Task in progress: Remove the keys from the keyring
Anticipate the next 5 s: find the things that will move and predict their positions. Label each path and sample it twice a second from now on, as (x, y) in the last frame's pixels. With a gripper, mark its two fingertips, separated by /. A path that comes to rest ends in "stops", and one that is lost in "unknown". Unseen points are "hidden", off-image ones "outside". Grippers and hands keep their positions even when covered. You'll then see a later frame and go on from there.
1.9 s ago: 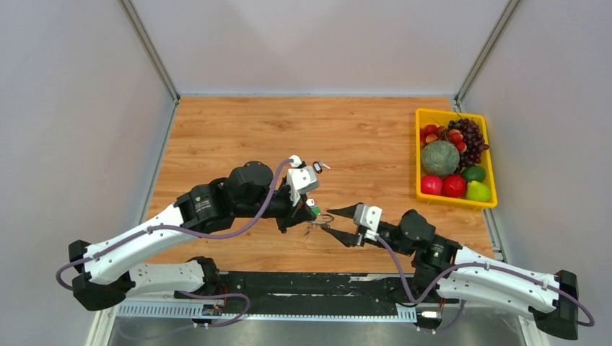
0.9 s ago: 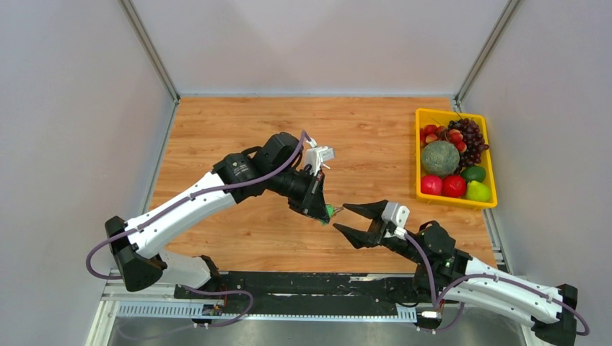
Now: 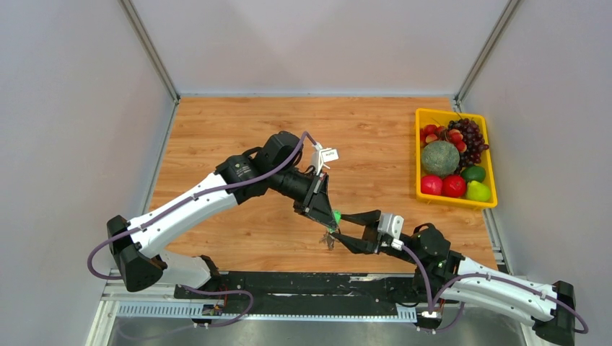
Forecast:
robot's right gripper: (329, 232)/(335, 215) (329, 229)/(333, 216) (329, 229)/(333, 218) (329, 229)/(332, 219) (329, 227)/(331, 220) (329, 227)/(331, 221) (328, 228)/(330, 221) (329, 226)/(330, 222) (331, 220)/(331, 219) (333, 212)/(333, 212) (341, 210)/(341, 210)

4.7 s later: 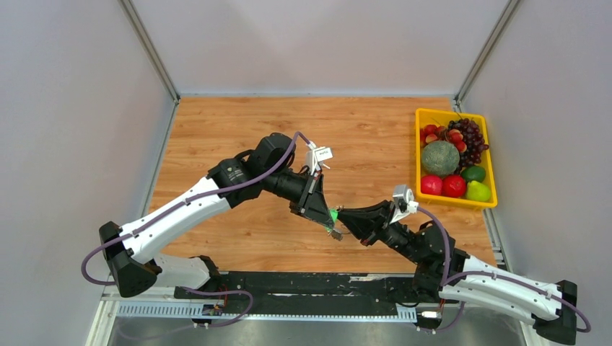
metal keyring with keys: (338, 231) (338, 228) (338, 227) (338, 226) (334, 225) (335, 222) (339, 221) (345, 215) (354, 210) (361, 206) (371, 195)
key with green tag: (333, 217) (333, 217) (337, 217) (335, 214) (333, 210) (333, 207) (336, 215) (336, 225) (325, 212) (317, 191) (314, 182)
robot's left gripper: (333, 225)/(333, 225) (334, 226)/(334, 226) (337, 226)/(337, 226) (336, 222)/(336, 222) (334, 219)/(334, 219) (333, 211)/(333, 211) (337, 223)/(337, 223) (338, 254)/(338, 254) (316, 201)/(316, 201) (283, 171)/(310, 177) (263, 174)/(290, 181)
robot's right gripper: (337, 211)/(337, 211) (338, 210)/(339, 210) (341, 207)/(341, 207) (340, 206)/(341, 206) (334, 206)/(334, 206) (335, 205)/(335, 205) (338, 204)/(339, 204) (350, 195)/(350, 194) (368, 194)/(369, 194) (368, 190)/(369, 190) (377, 170)/(377, 170)

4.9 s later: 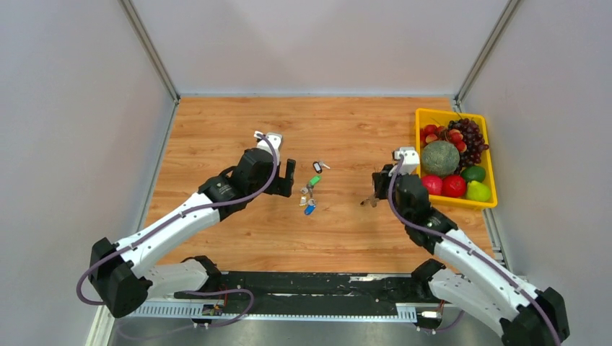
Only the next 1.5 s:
metal keyring with keys: (371, 198) (370, 181) (380, 183) (382, 183)
robot's left gripper: (265, 173)/(292, 180) (257, 170)/(285, 175) (214, 151)/(247, 146) (187, 148)/(221, 141)
robot's right gripper: (375, 174)/(375, 174) (366, 145)/(388, 150) (402, 110)/(431, 116) (435, 112)/(470, 118)

